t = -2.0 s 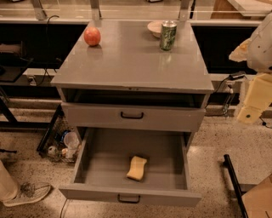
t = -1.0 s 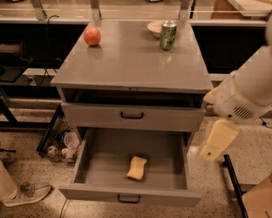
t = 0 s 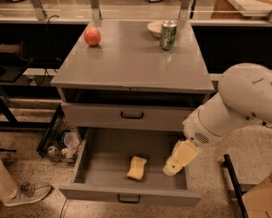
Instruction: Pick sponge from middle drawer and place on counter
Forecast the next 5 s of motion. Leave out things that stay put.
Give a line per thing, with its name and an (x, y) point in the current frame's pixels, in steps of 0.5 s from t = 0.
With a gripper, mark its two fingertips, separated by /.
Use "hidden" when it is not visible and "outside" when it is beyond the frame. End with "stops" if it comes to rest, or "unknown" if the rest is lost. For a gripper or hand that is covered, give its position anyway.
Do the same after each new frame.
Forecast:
robot gripper with yellow fingers: (167, 174)/(167, 166) (157, 168)/(158, 161) (147, 162)/(149, 157) (139, 158)/(142, 154) (137, 158)/(140, 153) (131, 159)/(134, 154) (126, 159)/(130, 154) (121, 157)/(126, 152) (116, 158)/(122, 152) (119, 160)/(125, 153) (123, 164)/(130, 156)

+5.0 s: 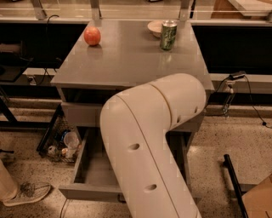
yellow sponge: hidden hidden hidden (133, 163) (131, 159) (129, 157) (129, 157) (130, 157) (135, 153) (142, 148) (149, 142)
robot gripper with yellow fingers: (123, 164)/(130, 156) (127, 169)/(134, 161) (128, 168)/(135, 162) (127, 165)/(133, 161) (126, 162)/(131, 157) (124, 160)/(129, 155) (123, 161)/(129, 155) (124, 161)/(129, 155) (129, 158)/(133, 152) (136, 153)/(140, 147) (143, 148)/(147, 143)

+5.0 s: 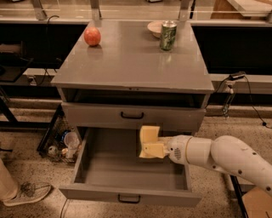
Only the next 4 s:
yellow sponge: (149, 142) (169, 118) (181, 99) (186, 81) (181, 62) (170, 51) (154, 47) (141, 51) (135, 57)
robot gripper with yellow fingers: (143, 148)/(147, 143) (163, 126)/(166, 121) (175, 108)/(177, 102) (178, 90)/(181, 85) (174, 72)/(177, 67) (164, 59)/(167, 55) (149, 55)/(152, 51) (136, 59)/(139, 54) (129, 63)/(133, 57)

